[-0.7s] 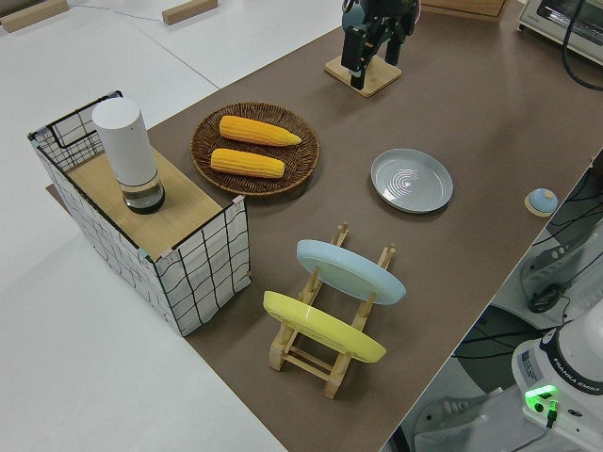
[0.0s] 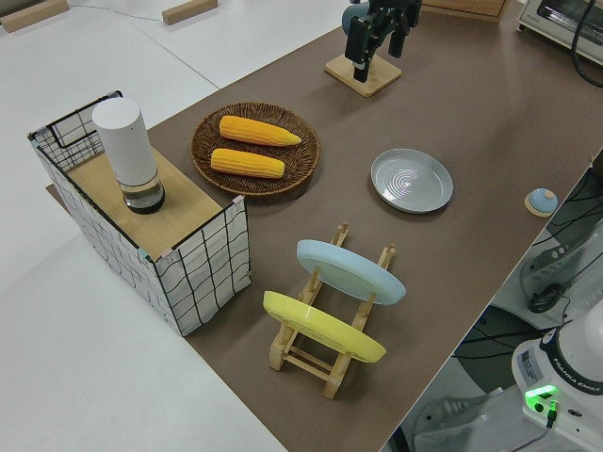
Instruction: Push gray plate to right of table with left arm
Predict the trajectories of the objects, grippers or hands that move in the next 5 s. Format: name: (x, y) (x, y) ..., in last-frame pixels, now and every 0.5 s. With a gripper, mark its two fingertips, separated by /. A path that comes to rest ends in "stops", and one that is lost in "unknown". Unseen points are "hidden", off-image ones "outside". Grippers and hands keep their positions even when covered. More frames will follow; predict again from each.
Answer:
gray plate: (412, 181) (412, 181) (412, 181) (412, 181) (412, 181) (412, 181) (420, 172) (430, 160) (440, 149) (465, 123) (490, 98)
black robot gripper: (360, 80)/(394, 56) (369, 108)/(401, 83) (379, 136)/(408, 109) (378, 178)/(406, 152) (379, 201)/(405, 175) (380, 214)/(404, 189) (392, 204)/(412, 183) (407, 188)/(421, 174) (422, 171)/(431, 164) (450, 145)/(458, 138) (479, 119)/(485, 112)

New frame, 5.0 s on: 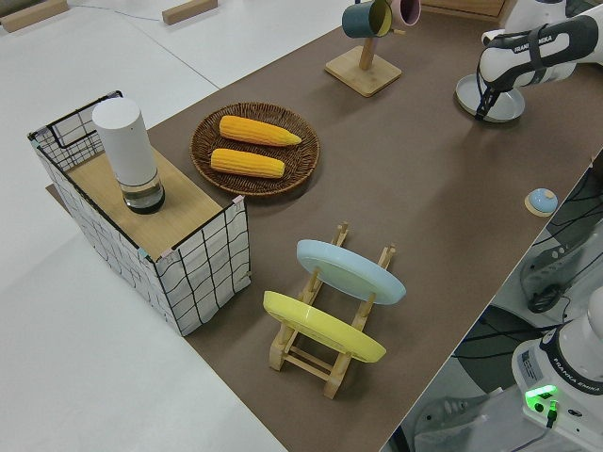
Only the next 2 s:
black robot gripper: (479, 119)/(485, 112) (471, 119)/(482, 107) (464, 120)/(480, 101) (443, 113)/(465, 92) (414, 102)/(442, 80)

